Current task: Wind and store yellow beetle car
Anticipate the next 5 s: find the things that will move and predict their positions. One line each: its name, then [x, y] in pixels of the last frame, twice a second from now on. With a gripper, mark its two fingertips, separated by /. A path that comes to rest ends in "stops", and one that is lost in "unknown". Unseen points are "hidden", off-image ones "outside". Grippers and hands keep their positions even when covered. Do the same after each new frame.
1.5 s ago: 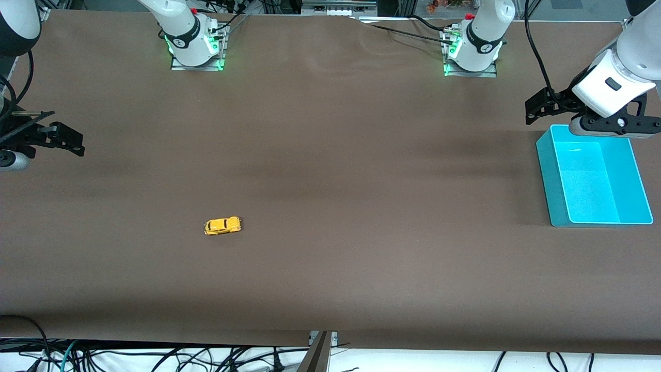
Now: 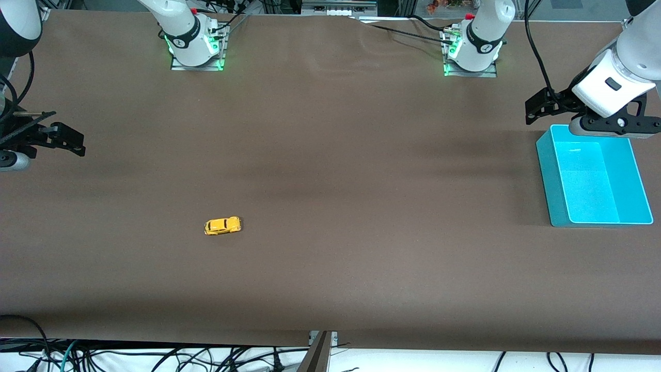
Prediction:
robot's right gripper: [38, 154]/[82, 152] [38, 154]/[82, 152] [38, 154]/[82, 152] [38, 154]/[82, 152] [44, 156]/[87, 153] [75, 163]/[116, 158] [116, 185]/[151, 170] [153, 210]/[178, 186] [176, 225]/[192, 198] [198, 227]/[207, 200] [208, 234]/[213, 207]

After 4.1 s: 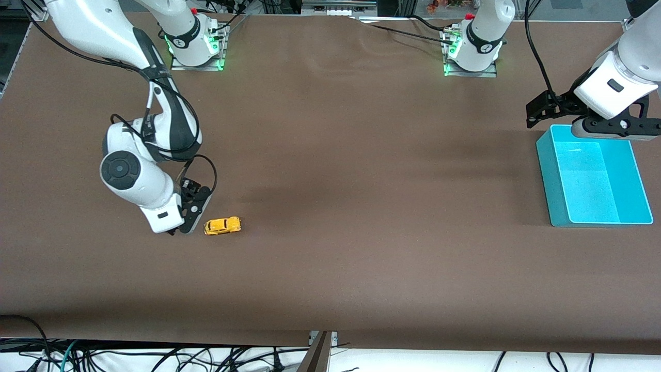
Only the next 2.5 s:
robot's right gripper: [181, 226]/[196, 199] [200, 227]/[209, 200] [209, 235]/[213, 208] [212, 238]/[215, 211] [215, 238]/[216, 211] [220, 236]/[220, 212]

